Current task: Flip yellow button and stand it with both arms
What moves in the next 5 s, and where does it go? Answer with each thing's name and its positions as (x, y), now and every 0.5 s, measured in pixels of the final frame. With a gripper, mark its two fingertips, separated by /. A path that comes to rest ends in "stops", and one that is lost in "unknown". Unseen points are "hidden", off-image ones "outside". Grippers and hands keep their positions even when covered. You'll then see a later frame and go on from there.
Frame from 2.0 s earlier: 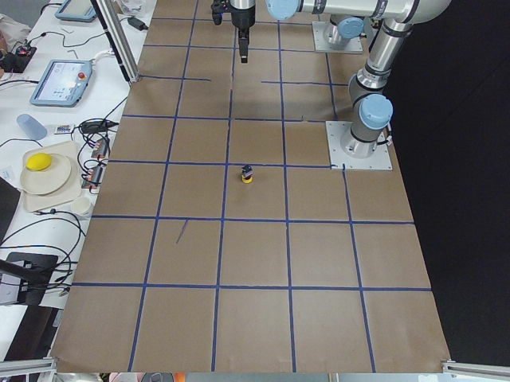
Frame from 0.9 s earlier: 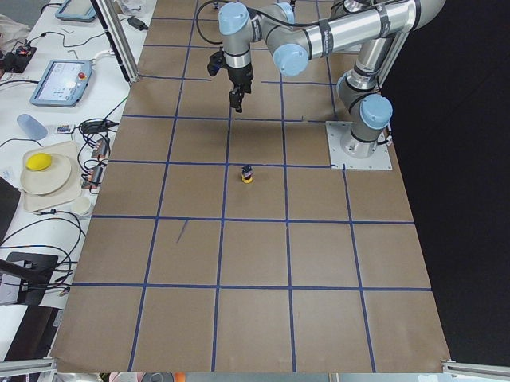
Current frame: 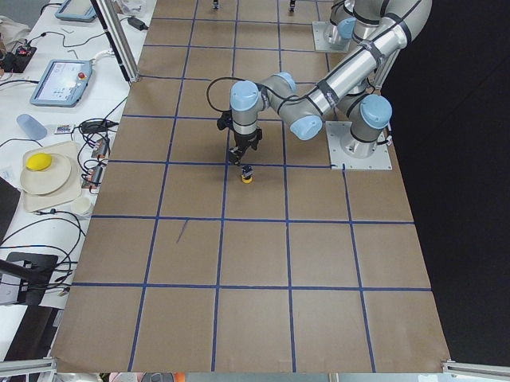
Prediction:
yellow push button with black body: (247, 174) (247, 174) (247, 174) (247, 174) (247, 174) (247, 174) (247, 174) (245, 160) (249, 126) (256, 86) (261, 47)
robot gripper: (237, 165)/(231, 160) (237, 169)/(230, 164) (237, 174)/(229, 169) (239, 176)/(230, 171) (242, 176)/(232, 172) (245, 175)/(237, 171) (248, 174)/(243, 171) (247, 161)/(242, 158) (252, 128)/(246, 125) (258, 87)/(253, 85) (264, 48)/(259, 47)

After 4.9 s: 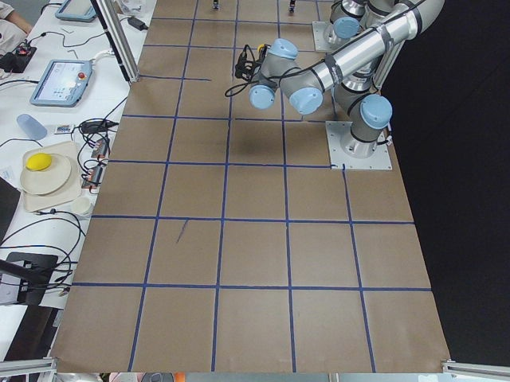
yellow push button with black body: (261, 50) (262, 26) (263, 7) (265, 5) (267, 3) (268, 2) hidden hidden hidden hidden hidden
robot gripper: (264, 51)/(259, 49) (265, 27)/(260, 26) (266, 8)/(261, 8) (268, 6)/(263, 6) (270, 4)/(264, 4) (271, 2)/(265, 2) (271, 2)/(265, 2) (270, 2)/(264, 2) (268, 2)/(262, 2) (264, 2)/(258, 2) (260, 42)/(254, 39)

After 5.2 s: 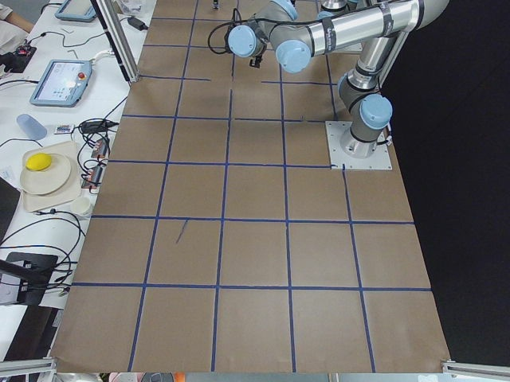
robot gripper: (257, 68)/(252, 64) (255, 70)/(251, 66) (253, 73)/(250, 68) (251, 75)/(249, 70) (250, 71)/(249, 66) (248, 68)/(248, 63) stops

